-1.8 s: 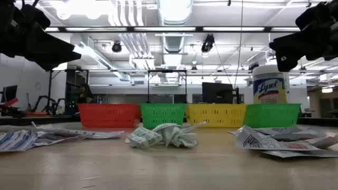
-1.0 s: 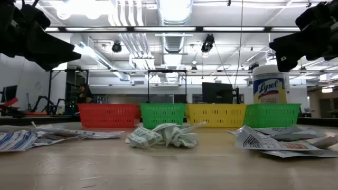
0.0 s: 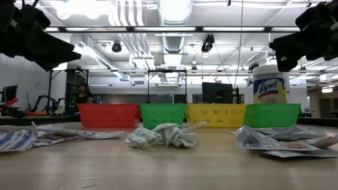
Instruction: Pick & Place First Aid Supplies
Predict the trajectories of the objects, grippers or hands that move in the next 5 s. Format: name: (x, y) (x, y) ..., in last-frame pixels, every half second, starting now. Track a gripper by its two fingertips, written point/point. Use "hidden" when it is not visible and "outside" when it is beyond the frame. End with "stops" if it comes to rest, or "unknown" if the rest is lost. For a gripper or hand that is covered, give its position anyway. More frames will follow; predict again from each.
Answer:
robot's right gripper: (273, 44)/(270, 46) (273, 44)/(270, 46) (273, 44)/(270, 46) (273, 44)/(270, 46) (273, 43)/(270, 46) (273, 44)/(270, 46) (273, 44)/(270, 46) (273, 44)/(270, 46) (276, 42)/(273, 44) (298, 43)/(293, 47) (316, 68)/(312, 72)

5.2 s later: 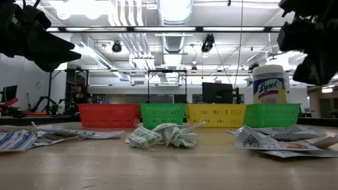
robot's right gripper: (331, 81)/(328, 85) outside outside outside outside outside outside outside (332, 122)/(332, 122) (331, 123)/(331, 123) (329, 123)/(329, 123)

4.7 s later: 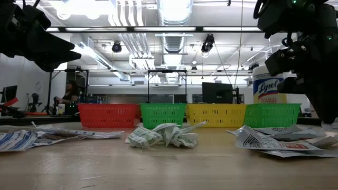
robot's right gripper: (331, 123)/(331, 123) (332, 126)/(331, 126) (336, 130)/(329, 130) (337, 132)/(331, 132) outside/(331, 133) (335, 133)/(333, 133) (331, 130)/(329, 130) (328, 126)/(326, 126) (326, 123)/(316, 125) (329, 136)/(319, 135) (324, 132)/(317, 133)

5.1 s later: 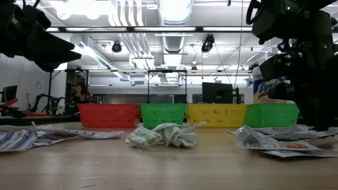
small white packet: (327, 132) (325, 132) (325, 132) (320, 128) (318, 125) (320, 127) (305, 123) (252, 102) (214, 81) (197, 60) (187, 47)
robot's left gripper: (79, 64)/(74, 58) (79, 64)/(74, 58) (79, 64)/(74, 58) (79, 64)/(74, 58) (79, 64)/(74, 58) (79, 64)/(74, 58) (79, 64)/(74, 58) (80, 63)/(75, 56) (86, 62)/(81, 53) (99, 53)/(95, 45) (138, 32)/(137, 24)
robot's right gripper: (323, 132)/(318, 133) (317, 131)/(313, 131) (315, 131)/(315, 131) (308, 129)/(308, 129) (309, 120)/(309, 120) (316, 121)/(315, 121) (294, 116)/(294, 116) (251, 94)/(251, 94) (207, 61)/(207, 61) (195, 45)/(195, 45) (193, 42)/(193, 42)

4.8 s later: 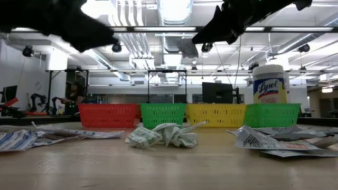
small white packet: (187, 48) (186, 46) (185, 44) (183, 42) (182, 41) (180, 42) (168, 53) (156, 64) (142, 74) (126, 79) (118, 90)
robot's left gripper: (121, 40)/(118, 33) (158, 26)/(160, 18) (170, 34)/(175, 27) (171, 37)/(176, 29) (174, 43)/(179, 36) (180, 38)/(184, 34) (182, 39)/(182, 39) (168, 62)/(168, 62) (140, 71)/(140, 71) (125, 75)/(125, 75) (119, 87)/(119, 87)
robot's right gripper: (193, 42)/(193, 42) (191, 39)/(191, 39) (191, 38)/(191, 38) (190, 37)/(190, 37) (189, 34)/(189, 34) (190, 33)/(190, 33) (190, 34)/(190, 34) (203, 55)/(202, 56) (223, 68)/(221, 68) (242, 44)/(240, 45) (258, 37)/(255, 40)

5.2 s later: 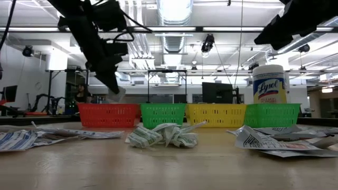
small white packet: (116, 95) (113, 107) (113, 113) hidden hidden hidden hidden hidden hidden hidden hidden
robot's left gripper: (116, 93)/(116, 93) (114, 105)/(114, 105) (117, 105)/(117, 105) (116, 104)/(117, 104) (125, 81)/(126, 79) (120, 66)/(119, 62) (109, 65)/(107, 60) (102, 62)/(99, 58) stops
robot's right gripper: (259, 40)/(256, 43) (258, 41)/(256, 44) (258, 41)/(255, 44) (258, 40)/(255, 44) (258, 41)/(256, 44) (270, 47)/(266, 49) (297, 79)/(293, 81) (317, 92)/(315, 94) outside/(335, 109) outside outside

